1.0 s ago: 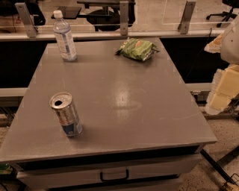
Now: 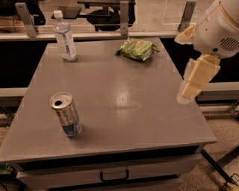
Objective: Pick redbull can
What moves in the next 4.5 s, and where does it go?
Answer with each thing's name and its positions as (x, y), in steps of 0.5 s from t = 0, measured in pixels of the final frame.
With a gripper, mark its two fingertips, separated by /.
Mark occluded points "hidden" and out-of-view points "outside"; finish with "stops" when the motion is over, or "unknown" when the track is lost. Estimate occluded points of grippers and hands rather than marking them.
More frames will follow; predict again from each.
silver and blue Red Bull can: (66, 115) (66, 115) (66, 115) (66, 115) (66, 115) (66, 115) (66, 116) (71, 104) (77, 84) (76, 71)
robot gripper: (183, 100)/(176, 40) (145, 99)/(140, 37) (109, 112)/(104, 48) (80, 128)/(73, 62) (69, 134)/(62, 74) (63, 133)/(56, 86) (59, 123)/(56, 99) (63, 109)/(61, 86) (70, 86)/(68, 64) (70, 72)/(67, 50)

